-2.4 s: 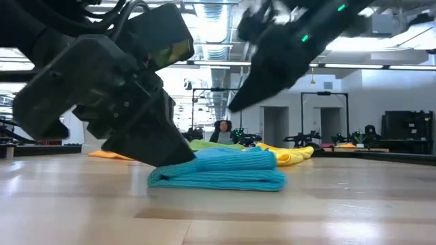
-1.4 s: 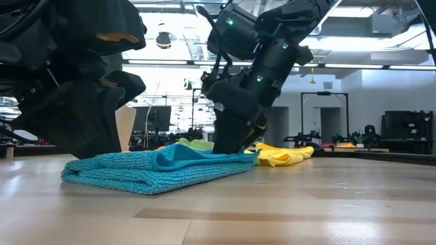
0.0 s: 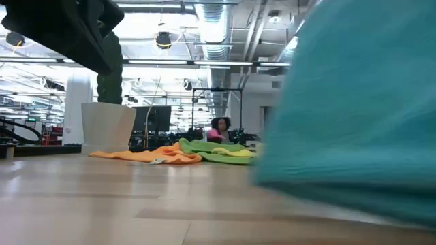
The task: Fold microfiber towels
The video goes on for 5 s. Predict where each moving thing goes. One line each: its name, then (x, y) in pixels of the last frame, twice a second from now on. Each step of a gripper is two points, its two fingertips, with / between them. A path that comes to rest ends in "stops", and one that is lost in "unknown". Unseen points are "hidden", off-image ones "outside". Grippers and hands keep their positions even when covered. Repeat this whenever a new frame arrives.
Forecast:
robot's left gripper: (108, 74)/(107, 74) (108, 78)/(107, 79) (114, 83)/(114, 83) (115, 83)/(115, 83) (116, 83)/(115, 83) (115, 83)/(115, 83) (116, 83)/(116, 83) outside (146, 24)/(145, 20) (147, 41)/(148, 38) (144, 49)/(145, 47)
robot's right gripper: (349, 5)/(348, 8) outside outside outside outside outside outside (330, 69)/(342, 67) (267, 97)/(273, 95) (264, 127)/(263, 124) (264, 147)/(261, 144)

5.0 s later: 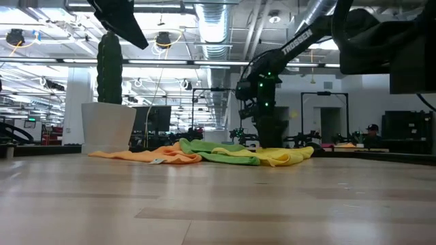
yellow microfiber towel: (271, 156) (271, 155) (271, 155) (271, 155) (269, 148) (262, 134) (260, 128) (261, 128) (262, 129) (255, 117) (226, 90)
robot's left gripper: (144, 49)/(145, 47) (144, 49)/(146, 47) (144, 49)/(145, 48) (144, 49)/(145, 48) (144, 49)/(145, 49) (179, 72)/(182, 67) (229, 119)/(240, 114) (262, 133)/(279, 131) (263, 144)/(277, 144) (244, 129)/(244, 129) (147, 48)/(147, 48)
robot's right gripper: (264, 147)/(261, 144) (262, 144)/(258, 142) (260, 145)/(257, 143) (263, 155)/(261, 155) (258, 133)/(258, 133) (252, 91)/(252, 91) (249, 88)/(249, 88) (253, 88)/(253, 88) (255, 88)/(255, 88) (258, 71)/(257, 71) (262, 20)/(262, 20)

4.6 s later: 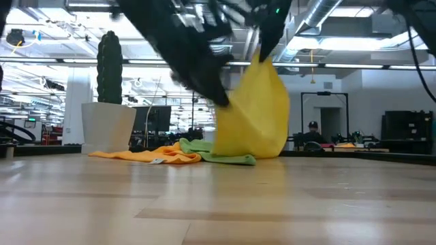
yellow microfiber towel: (253, 114) (219, 84) (198, 82) (181, 89) (164, 96) (159, 113) (157, 133) (150, 146) (140, 154) stops
robot's left gripper: (225, 104)/(225, 104) (135, 38)/(135, 38) (88, 19)/(88, 19) (110, 12)/(110, 12) (68, 34)/(68, 34) outside (35, 85)/(35, 85) (42, 118)/(42, 118) (54, 116)/(54, 116) (64, 116)/(64, 116) (64, 115)/(64, 115)
robot's right gripper: (260, 61)/(260, 61) (262, 7)/(262, 8) (266, 0)/(266, 1) (244, 24)/(245, 25) (260, 53)/(260, 54) (307, 70)/(306, 71) (288, 124)/(289, 123) (290, 137)/(291, 136) (291, 146)/(293, 144) (269, 146)/(278, 144) (266, 155)/(272, 153)

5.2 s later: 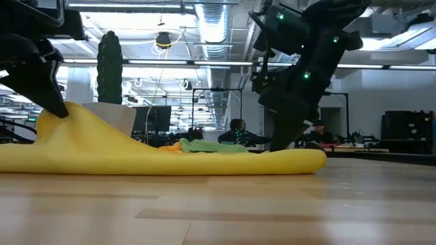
yellow microfiber towel: (140, 154) (145, 154) (150, 154) (157, 154) (174, 153) (167, 156) (161, 159) (157, 161) (156, 162) (155, 162) (149, 163)
robot's left gripper: (64, 115)/(64, 116) (66, 117)/(66, 117) (76, 122)/(76, 122) (69, 131)/(68, 134) (81, 83)/(82, 87) (97, 97)/(98, 95) (91, 143)/(92, 143) (78, 160)/(78, 160) (91, 126)/(91, 126) (79, 143)/(79, 143) (41, 183)/(41, 183)
robot's right gripper: (271, 155)/(272, 155) (280, 154)/(280, 153) (286, 146)/(287, 145) (285, 148)/(287, 147) (271, 114)/(277, 113) (273, 126)/(281, 126) (264, 164)/(270, 163) (273, 120)/(276, 120) (282, 172)/(285, 171) (283, 165)/(285, 165) (268, 135)/(270, 138)

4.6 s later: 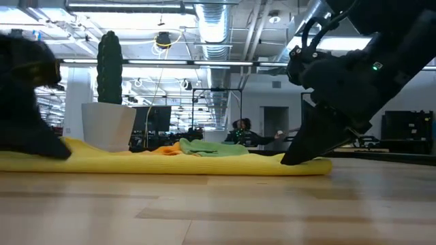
yellow microfiber towel: (155, 163) (147, 163) (142, 164) (143, 164) (144, 164) (145, 165) (146, 165) stops
robot's left gripper: (67, 159)/(67, 159) (30, 181)/(30, 181) (32, 155)/(32, 155) (62, 102)/(62, 102) (128, 142)/(128, 142) (123, 174)/(123, 174) (125, 172)/(125, 172) (101, 140)/(101, 140) (75, 171)/(75, 171) (73, 172)/(73, 172) (65, 93)/(65, 93)
robot's right gripper: (283, 166)/(285, 166) (262, 122)/(263, 125) (189, 124)/(192, 126) (199, 167)/(202, 167) (201, 169)/(203, 169) (188, 107)/(191, 110) (161, 174)/(166, 174) (169, 178)/(173, 177) (171, 171)/(175, 169) (215, 179)/(219, 176) (227, 196)/(230, 192)

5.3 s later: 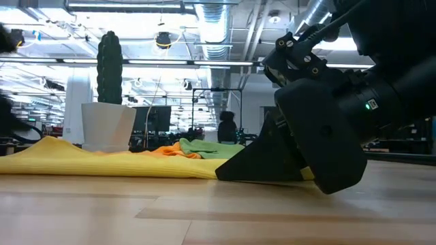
yellow microfiber towel: (151, 164) (154, 164) (154, 164) (154, 164) (154, 164) (155, 164) (154, 163) (149, 158) (144, 152) (140, 148) (142, 152)
robot's left gripper: (23, 134)/(23, 134) (5, 176)/(5, 176) (5, 173)/(5, 173) (3, 171)/(3, 171) (2, 173)/(2, 173) (54, 82)/(54, 82) (135, 124)/(135, 124) (180, 164)/(180, 164) (179, 176)/(179, 176) (179, 177)/(179, 177) (172, 155)/(172, 155)
robot's right gripper: (227, 195)/(230, 191) (272, 136)/(272, 134) (308, 189)/(307, 185) (310, 103)/(308, 103) (311, 183)/(304, 167) (314, 183)/(310, 175) (308, 175)/(308, 174) (296, 165)/(295, 164) (241, 114)/(240, 113) (215, 100)/(215, 100) (228, 115)/(228, 114)

